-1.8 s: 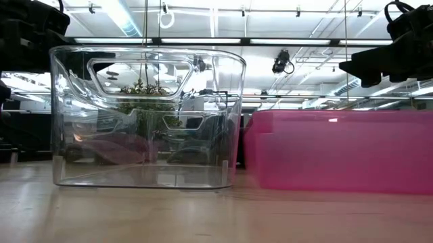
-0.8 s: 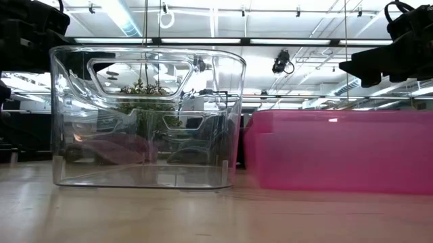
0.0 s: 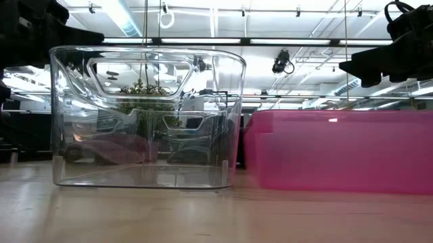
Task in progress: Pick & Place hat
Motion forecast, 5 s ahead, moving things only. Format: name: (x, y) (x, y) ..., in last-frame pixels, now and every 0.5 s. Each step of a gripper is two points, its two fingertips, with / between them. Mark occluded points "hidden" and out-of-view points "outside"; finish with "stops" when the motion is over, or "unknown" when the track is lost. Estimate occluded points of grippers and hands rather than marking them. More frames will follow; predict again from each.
robot's left gripper: (115, 46)/(106, 38) outside outside outside outside outside outside outside outside outside outside

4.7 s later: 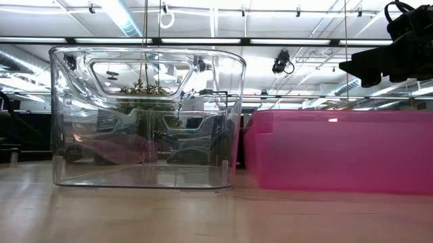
clear plastic bin: (147, 118) (147, 118) (147, 118) (147, 118) (147, 118) (146, 118) (135, 116) (137, 115) (141, 115) stops
pink pig-face hat: hidden (46, 22) (142, 19) (170, 62) (169, 79) (160, 93) (152, 108) (154, 122) (153, 130) stops
robot's left gripper: outside outside (169, 7)/(169, 7) (199, 49)/(199, 49) (180, 62)/(180, 62) (177, 74)/(177, 74) (174, 94)/(173, 94) (176, 121)/(176, 121) (180, 123)/(180, 124) (187, 123)/(183, 125) (176, 122)/(170, 125)

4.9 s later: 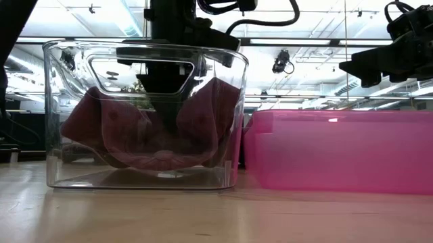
robot's left gripper: (178, 122)/(173, 125) (174, 105)/(171, 106) (168, 77)/(164, 77) (154, 67)/(149, 70) (149, 60)/(146, 65) (158, 56)/(154, 63) (170, 59)/(164, 65) (165, 51)/(160, 54) (144, 61)/(140, 62) (123, 84)/(122, 84) (117, 111)/(118, 111)

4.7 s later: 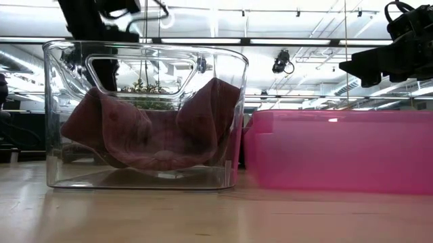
robot's left gripper: (117, 99)/(116, 100) (113, 115)/(115, 116) (107, 123)/(111, 124) (114, 125)/(118, 126) (115, 129)/(119, 130) (116, 129)/(119, 130) (115, 140)/(118, 142) (114, 142)/(118, 144) (115, 141)/(118, 143) (115, 143)/(115, 143) (114, 137)/(114, 137)

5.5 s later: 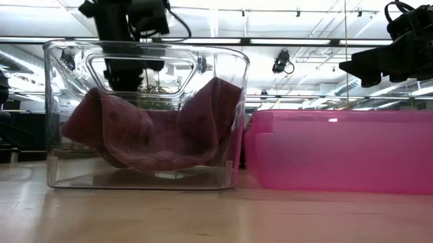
clear plastic bin: (145, 115) (151, 114) (156, 112) (156, 112) (156, 112) (156, 112) (152, 113) (131, 115) (119, 117) (110, 118) (114, 119)
pink pig-face hat: (156, 129) (164, 127) (170, 126) (170, 126) (170, 126) (170, 126) (165, 127) (144, 133) (129, 140) (110, 154) (110, 158)
dusty pink cap: hidden (145, 103) (148, 82) (160, 62) (172, 45) (178, 45) (164, 76) (147, 109) (137, 123) (139, 133) (144, 136)
pink plastic bin: (345, 151) (345, 151) (354, 151) stops
robot's left gripper: (135, 114)/(135, 114) (143, 89)/(143, 89) (149, 65)/(149, 65) (169, 36)/(169, 36) (185, 16)/(185, 16) (194, 4)/(194, 4) (189, 43)/(189, 42) (177, 82)/(178, 81) (169, 88)/(169, 88) (161, 119)/(161, 119) (164, 121)/(165, 120)

